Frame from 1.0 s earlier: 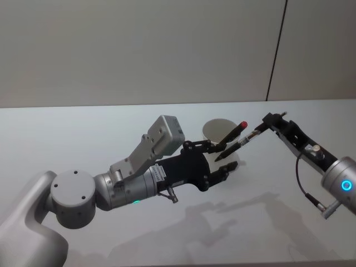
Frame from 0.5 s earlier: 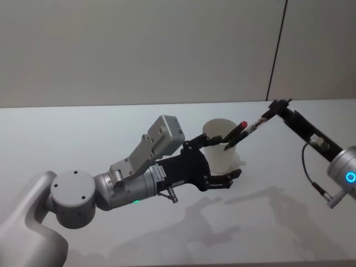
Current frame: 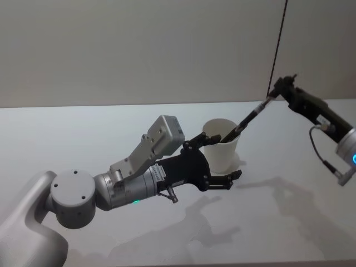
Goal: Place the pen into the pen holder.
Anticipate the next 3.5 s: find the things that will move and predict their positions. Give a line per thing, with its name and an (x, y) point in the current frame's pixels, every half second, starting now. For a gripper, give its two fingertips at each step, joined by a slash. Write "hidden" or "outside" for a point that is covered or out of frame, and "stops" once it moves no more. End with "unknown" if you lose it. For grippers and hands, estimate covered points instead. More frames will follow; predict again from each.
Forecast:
black pen with silver band: (265, 104) (259, 83) (244, 81) (231, 92) (227, 106) (222, 121) (218, 133) (218, 133)
robot's right gripper: (278, 83)/(282, 84) (266, 64)/(269, 63) (248, 63)/(251, 61) (233, 75)/(236, 73) (224, 86)/(227, 84) (219, 95)/(224, 91) (213, 98)/(227, 88) (212, 98)/(232, 83)

